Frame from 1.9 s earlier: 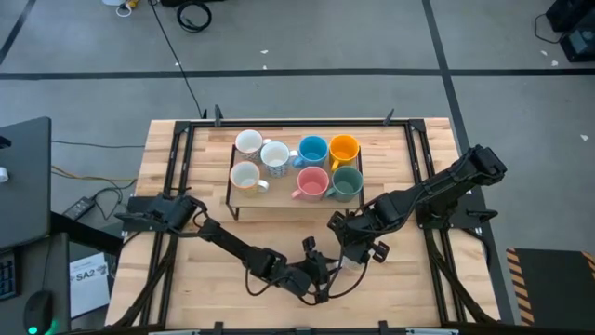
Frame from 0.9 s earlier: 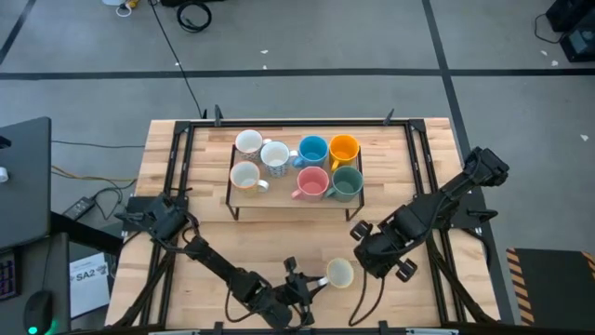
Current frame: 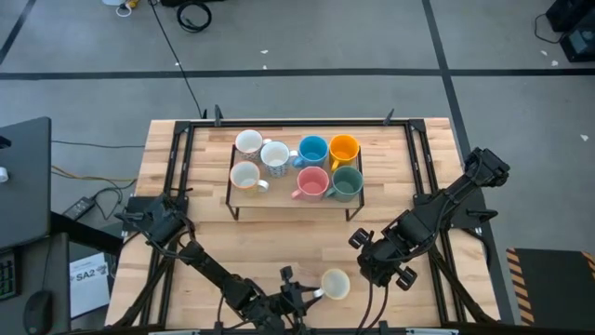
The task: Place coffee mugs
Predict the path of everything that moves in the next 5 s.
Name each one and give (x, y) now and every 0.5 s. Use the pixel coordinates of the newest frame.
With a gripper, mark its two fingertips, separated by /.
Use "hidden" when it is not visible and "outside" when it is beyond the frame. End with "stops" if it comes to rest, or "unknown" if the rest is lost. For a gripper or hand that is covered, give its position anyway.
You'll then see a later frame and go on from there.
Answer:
pale yellow mug with white handle: (334, 284) (333, 284) (333, 284) (333, 284) (334, 284) (334, 284) (333, 284) (329, 282) (323, 277) (307, 253) (288, 220)
robot's left gripper: (320, 289)/(322, 295) (320, 289)/(323, 301) (330, 292)/(332, 305) (342, 290)/(339, 303) (331, 293)/(328, 304) (331, 287)/(328, 299) (331, 288)/(327, 299) (329, 291)/(328, 296) (325, 293)/(325, 294) (304, 265)/(304, 266) (288, 230)/(288, 231)
robot's right gripper: (374, 274)/(369, 269) (375, 274)/(369, 269) (375, 274)/(369, 269) (375, 274)/(370, 269) (379, 278)/(373, 273) (378, 279)/(373, 274) (378, 279)/(373, 274) (378, 279)/(373, 274) (379, 279)/(374, 274) (387, 282)/(382, 276) (378, 276)/(373, 270)

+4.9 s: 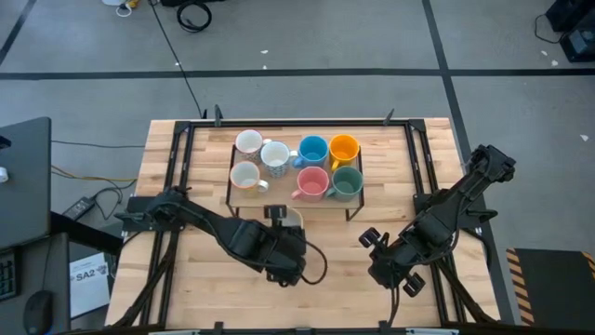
pale yellow mug with white handle: (289, 224) (284, 203) (283, 189) (283, 184) (284, 186) hidden hidden hidden hidden hidden hidden
robot's left gripper: (290, 237)/(290, 238) (287, 216)/(288, 216) (287, 203)/(287, 204) (288, 191)/(288, 192) (287, 199)/(287, 200) (287, 200)/(287, 201) (288, 191)/(288, 192) stops

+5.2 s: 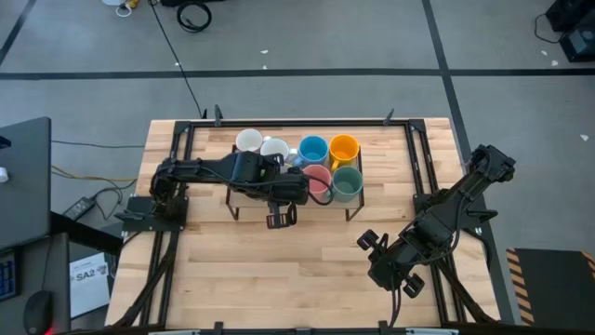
robot's left gripper: (286, 192)/(286, 193) (285, 190)/(285, 191) (289, 193)/(289, 194) (289, 193)/(289, 194) (289, 193)/(290, 195) (289, 193)/(290, 194) (289, 190)/(290, 196) (287, 188)/(288, 194) (270, 190)/(270, 197) (234, 182)/(234, 190) (270, 219)/(269, 227)
robot's right gripper: (377, 278)/(372, 273) (377, 279)/(372, 273) (377, 279)/(372, 273) (377, 279)/(372, 273) (377, 279)/(372, 273) (377, 279)/(372, 273) (377, 279)/(372, 273) (377, 279)/(372, 274) (379, 276)/(373, 271) (397, 235)/(392, 228) (415, 211)/(411, 204)

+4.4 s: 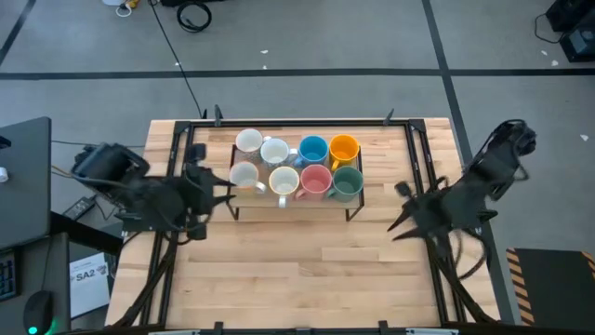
robot's left gripper: (238, 186)/(238, 194) (257, 200)/(257, 207) (256, 204)/(255, 211) (222, 195)/(221, 202) (224, 195)/(223, 201) (231, 193)/(231, 199) (232, 190)/(232, 195) stops
robot's right gripper: (391, 242)/(386, 235) (412, 214)/(408, 207) (419, 206)/(415, 199) (419, 206)/(415, 198) (414, 193)/(411, 185) (433, 183)/(429, 176) (437, 188)/(433, 180) (421, 192)/(418, 185) (397, 190)/(397, 183) (389, 176)/(390, 170) (379, 174)/(380, 168)

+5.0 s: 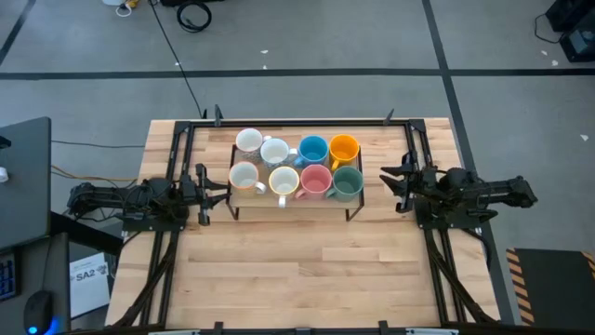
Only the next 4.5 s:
robot's right gripper: (379, 174)/(380, 168) (372, 185)/(372, 180) stops

